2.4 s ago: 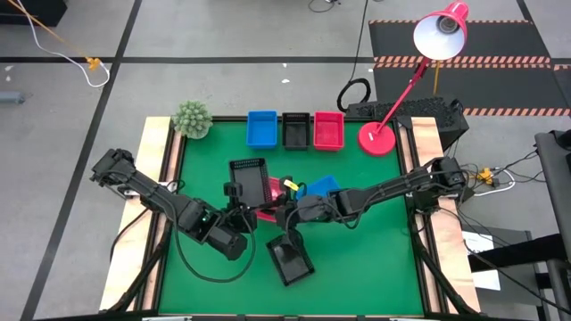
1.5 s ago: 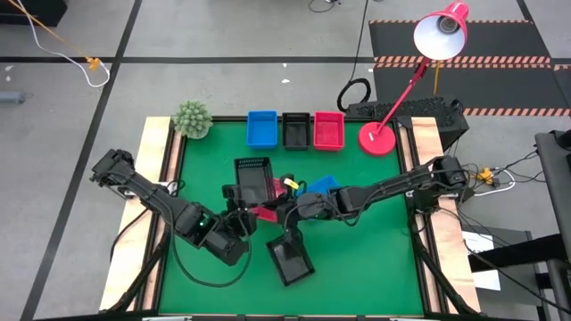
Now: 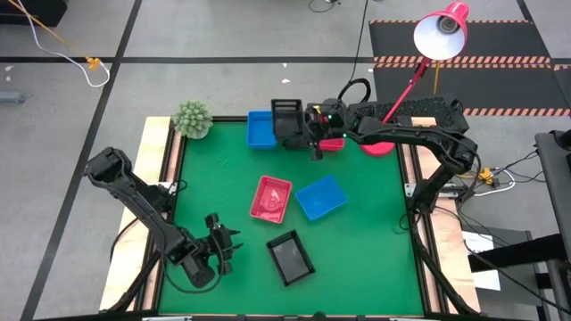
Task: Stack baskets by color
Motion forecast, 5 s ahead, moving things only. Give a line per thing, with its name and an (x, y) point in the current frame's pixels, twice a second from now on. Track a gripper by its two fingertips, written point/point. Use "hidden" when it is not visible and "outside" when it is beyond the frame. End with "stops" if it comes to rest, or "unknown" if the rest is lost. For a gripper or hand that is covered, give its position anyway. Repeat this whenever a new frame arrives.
black plastic basket: (288, 119) (295, 123) (297, 124) (298, 125) (297, 129) stops
robot's left gripper: (240, 233)/(243, 244) (247, 229)/(250, 240) (255, 225)/(257, 236) stops
robot's right gripper: (292, 134)/(292, 134) (298, 137)/(298, 137) (300, 140)/(300, 139) (300, 139)/(300, 137) (301, 138)/(301, 135) (300, 141)/(302, 133) (300, 141)/(300, 140) (299, 136)/(299, 135) (295, 142)/(295, 142) (304, 141)/(304, 141) (309, 147)/(309, 147)

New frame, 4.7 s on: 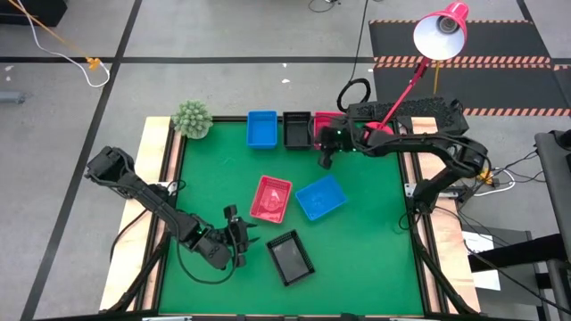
blue plastic basket: (321, 198) (321, 198) (321, 198) (317, 190) (314, 185) (313, 184) stops
robot's left gripper: (257, 227)/(259, 238) (258, 226)/(259, 238) (259, 223)/(261, 235) (260, 224)/(262, 235) (259, 227)/(261, 239) (258, 227)/(260, 239) (265, 226)/(266, 238) (286, 200)/(286, 212) (293, 190)/(291, 201) (300, 193)/(297, 204) (305, 197)/(301, 206)
robot's right gripper: (313, 142)/(313, 142) (306, 153)/(306, 153) (309, 159)/(309, 159) (305, 151)/(305, 151) (297, 145)/(297, 145) (296, 148)/(296, 148) (303, 153)/(303, 153) (315, 170)/(315, 169) (323, 171)/(323, 171) (327, 178)/(327, 178) (331, 183)/(332, 183)

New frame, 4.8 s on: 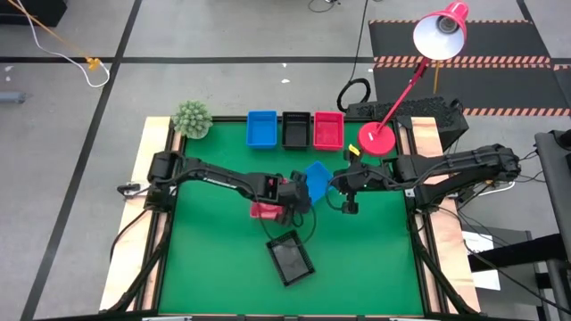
blue plastic basket: (311, 183) (309, 180) (307, 176) (301, 169) (283, 161) (269, 149) (262, 131) (260, 118) (263, 118) (263, 121) (262, 123)
robot's left gripper: (305, 195)/(301, 205) (305, 194)/(301, 203) (304, 199)/(304, 200) (302, 193)/(302, 193) (284, 183)/(283, 184) (276, 174)/(276, 174) (271, 151)/(271, 152) (269, 138)/(269, 139) stops

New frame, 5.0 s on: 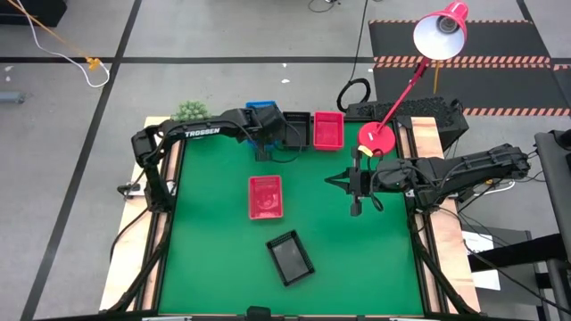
robot's left gripper: (270, 136)/(270, 137) (269, 136)/(269, 137) (269, 135)/(269, 137) (267, 141)/(267, 143) (266, 137)/(266, 144) (266, 134)/(266, 143) (265, 134)/(265, 144) (264, 159)/(264, 165) (259, 213)/(259, 216) (250, 236)/(251, 238) (250, 238)/(251, 241)
robot's right gripper: (326, 179)/(326, 179) (326, 179)/(326, 179) (326, 179)/(326, 179) (326, 179)/(326, 179) (326, 179)/(326, 179) (326, 179)/(326, 179) (326, 179)/(326, 179) (325, 184)/(325, 183) (313, 250)/(313, 250) (300, 289)/(297, 280) (299, 286)/(296, 277)

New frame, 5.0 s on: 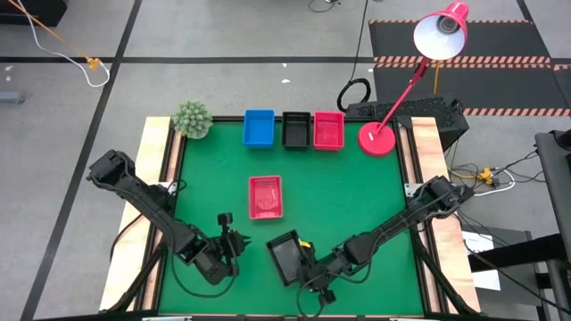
black plastic basket: (291, 258) (294, 253) (298, 245) (301, 233) (301, 203) (295, 165) (295, 136) (297, 121) (298, 122) (300, 126) (300, 127)
robot's left gripper: (250, 238)/(251, 241) (250, 242)/(250, 245) (250, 246)/(251, 249) (252, 249)/(252, 252) (251, 250)/(251, 253) (251, 250)/(251, 253) stops
robot's right gripper: (299, 286)/(296, 277) (296, 278)/(296, 277) (308, 260)/(308, 259) (308, 232)/(308, 232) (304, 207)/(304, 207) (296, 169)/(296, 169) (294, 142)/(294, 142) (297, 126)/(297, 126) (302, 127)/(302, 127) (301, 131)/(301, 131) (301, 132)/(301, 132)

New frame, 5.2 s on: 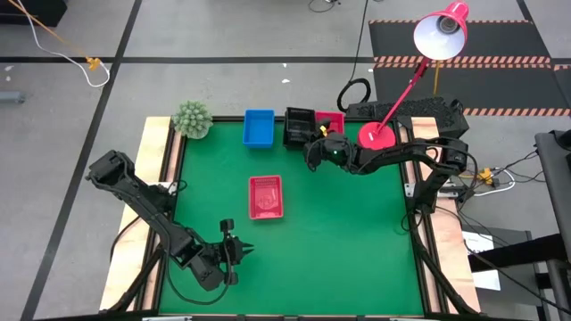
robot's left gripper: (253, 246)/(254, 249) (253, 246)/(254, 249) (253, 247)/(253, 250) (254, 246)/(254, 249) (267, 216)/(267, 219) (272, 200)/(272, 203) (280, 153)/(281, 156) (289, 140)/(289, 148) (293, 141)/(293, 152) (286, 142)/(286, 151) (283, 144)/(283, 149)
robot's right gripper: (301, 132)/(301, 132) (300, 136)/(302, 129) (301, 140)/(306, 131) (308, 133)/(309, 132) (307, 156)/(307, 156) (307, 159)/(309, 157) (314, 166)/(317, 162) (328, 153)/(332, 149) (327, 163)/(330, 158) (325, 169)/(328, 164) (325, 170)/(328, 165)

